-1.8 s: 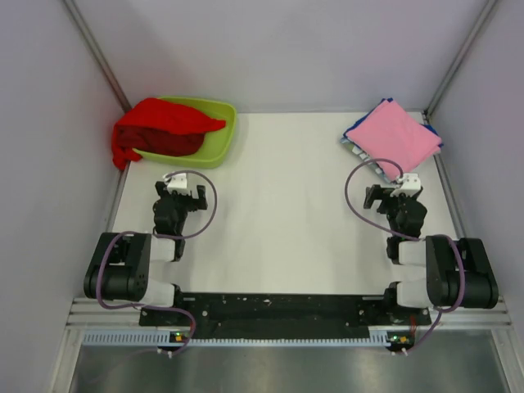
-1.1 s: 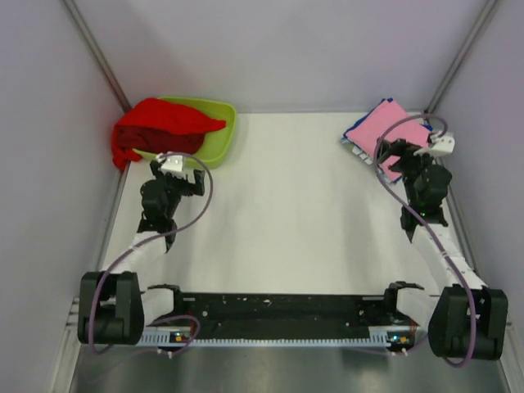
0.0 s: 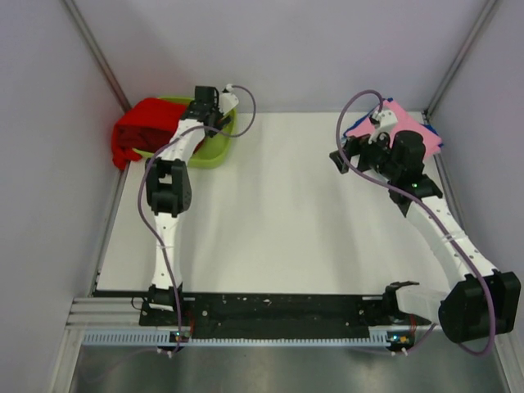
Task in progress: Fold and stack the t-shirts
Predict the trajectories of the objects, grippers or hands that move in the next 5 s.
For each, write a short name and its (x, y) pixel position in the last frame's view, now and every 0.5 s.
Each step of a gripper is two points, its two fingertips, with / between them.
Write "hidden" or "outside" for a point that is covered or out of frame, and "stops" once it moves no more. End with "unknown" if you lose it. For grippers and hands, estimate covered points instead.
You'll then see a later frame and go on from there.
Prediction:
red t-shirt with teddy bear print: (160, 124) (160, 124) (155, 119) (156, 99) (173, 140) (226, 217) (264, 223) (271, 221) stops
dark maroon t-shirt: (164, 138) (164, 138) (166, 136) (178, 135) (187, 133) (187, 133) (187, 133) (187, 133) (187, 133) (186, 130) (177, 125)
robot's left gripper: (196, 112)/(211, 129) (201, 118)/(209, 130) (203, 117)/(203, 117) (150, 26)/(150, 26) outside (256, 98)/(256, 98) (305, 103)/(324, 127) (231, 149)/(241, 167) (209, 204)/(219, 224) (231, 155)/(239, 174) (224, 152)/(234, 166)
robot's right gripper: (331, 154)/(355, 146) (333, 151)/(358, 142) (333, 151)/(358, 142) (329, 150)/(353, 141) (307, 160)/(328, 145) (317, 160)/(343, 148) (337, 169)/(367, 159) (306, 184)/(324, 176) (281, 211)/(301, 202) (297, 214)/(317, 209) (297, 208)/(317, 202)

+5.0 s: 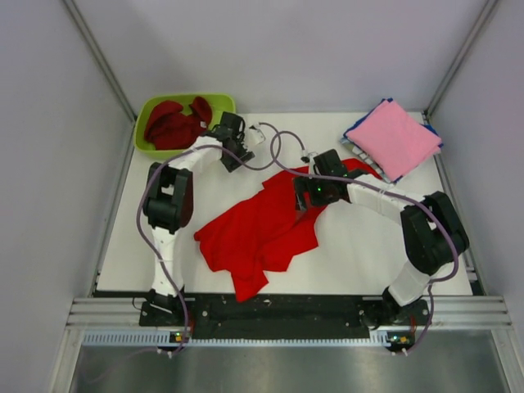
red t-shirt with teddy bear print: (272, 220) (272, 220) (272, 220) (272, 220) (272, 220) (271, 220) (268, 216) (298, 211) (300, 151) (251, 176) (253, 180)
green plastic bin: (185, 126) (184, 126) (178, 130) (165, 135) (161, 137) stops
dark maroon t-shirt: (176, 125) (175, 125) (169, 129) (158, 136) (152, 139) stops
robot's left gripper: (224, 153)/(233, 167) (215, 129)/(225, 150) (214, 150)/(218, 159) (198, 153)/(199, 154) (184, 132)/(202, 151) (187, 184)/(206, 204) (210, 235)/(220, 259) (224, 220)/(224, 220) (222, 181)/(231, 199) (206, 150)/(220, 169) (211, 209)/(216, 229)
robot's right gripper: (297, 208)/(317, 202) (297, 208)/(317, 201) (298, 208)/(319, 201) (296, 208)/(316, 201) (271, 241)/(284, 219) (278, 240)/(279, 239) (308, 176)/(309, 175) (327, 147)/(328, 147) (272, 50)/(272, 50) (305, 88)/(306, 88) (302, 119)/(303, 118)

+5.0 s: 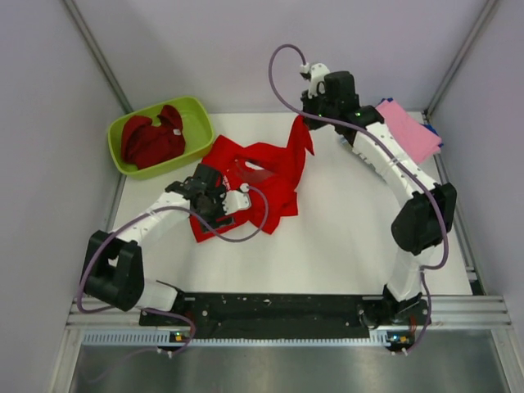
red t-shirt with teddy bear print: (253, 180) (252, 179) (251, 178) (256, 176) (257, 156) (265, 170) (281, 177) (288, 136) (279, 170) (269, 212) (269, 214)
robot's left gripper: (210, 209)/(215, 229) (203, 227)/(206, 245) (204, 223)/(204, 223) (206, 196)/(206, 196) (179, 126)/(179, 126) (120, 121)/(120, 121) (161, 106)/(161, 106) (166, 76)/(166, 76) (177, 201)/(177, 201) (163, 237)/(163, 237) (161, 241)/(161, 241)
robot's right gripper: (302, 118)/(303, 118) (289, 126)/(314, 118) (295, 202)/(310, 197) (295, 200)/(296, 200) (346, 117)/(347, 117) (424, 108)/(425, 107) (368, 77)/(368, 77) (394, 50)/(394, 50) (298, 245)/(298, 245) (286, 269)/(294, 256) (343, 234)/(360, 236)

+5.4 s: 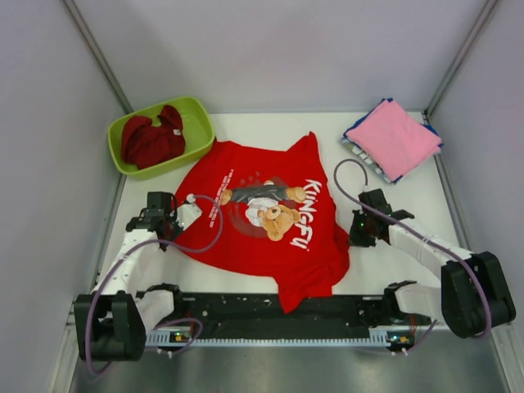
red t-shirt with teddy bear print: (269, 214) (280, 202) (283, 203) (283, 203) (283, 202) (281, 199) (275, 163) (268, 120) (279, 110) (276, 180) (258, 214)
robot's left gripper: (161, 241)/(161, 241) (176, 245)/(176, 245) (183, 246)/(183, 246) (183, 243)/(183, 243) (182, 241)/(182, 241) (177, 237)/(177, 237) (156, 217)/(156, 217) (159, 143)/(159, 143) (130, 103)/(130, 103) (165, 210)/(165, 210) (168, 257)/(168, 257)
robot's right gripper: (349, 242)/(349, 242) (383, 193)/(384, 193) (329, 183)/(346, 176) (325, 283)/(323, 264) (328, 276)/(328, 273) (339, 261)/(339, 260) (363, 216)/(363, 215) (359, 88)/(360, 87) (449, 33)/(450, 32) (368, 203)/(368, 203) (346, 242)/(346, 241)

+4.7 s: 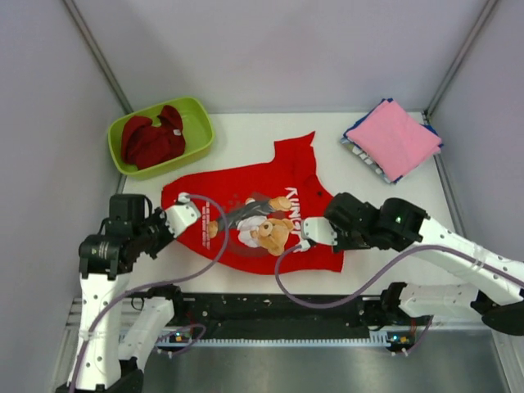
red t-shirt with teddy bear print: (259, 214) (258, 214) (258, 214) (258, 214) (258, 213) (262, 217) (264, 220) (264, 220) (276, 214) stops
robot's left gripper: (167, 236)/(167, 236) (167, 254)/(167, 254) (161, 247)/(161, 247) (162, 243)/(162, 243) (163, 244)/(163, 244) (169, 244)/(169, 244) (172, 235)/(185, 249) (175, 205)/(186, 212) (174, 206)/(184, 212) (165, 185)/(178, 193) (173, 187)/(182, 194)
robot's right gripper: (353, 232)/(353, 231) (338, 231)/(338, 230) (331, 213)/(331, 212) (330, 191)/(330, 190) (324, 231)/(323, 230) (325, 266)/(321, 250) (338, 201)/(352, 198) (338, 209)/(339, 209) (378, 210)/(384, 214) (364, 164)/(375, 166) (332, 171)/(342, 169)

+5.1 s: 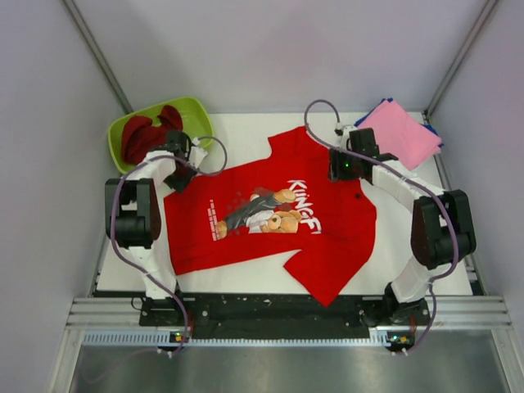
red t-shirt with teddy bear print: (278, 213) (278, 213) (278, 213) (278, 213) (278, 213) (279, 211) (279, 210) (278, 208) (277, 206) (276, 204) (275, 202)
robot's left gripper: (174, 188)/(180, 193) (168, 189)/(168, 189) (170, 181)/(181, 190) (174, 197)/(179, 201) (166, 187)/(166, 187) (150, 175)/(166, 191) (176, 189)/(190, 208) (182, 242)/(191, 262) (177, 240)/(185, 255) (183, 245)/(186, 251) (184, 244)/(184, 244)
robot's right gripper: (330, 176)/(340, 174) (340, 194)/(350, 193) (344, 192)/(356, 192) (337, 197)/(350, 196) (341, 199)/(354, 200) (342, 197)/(356, 195) (303, 251)/(304, 225) (332, 302)/(323, 279) (321, 286)/(321, 286) (329, 243)/(329, 242) (345, 184)/(345, 183)

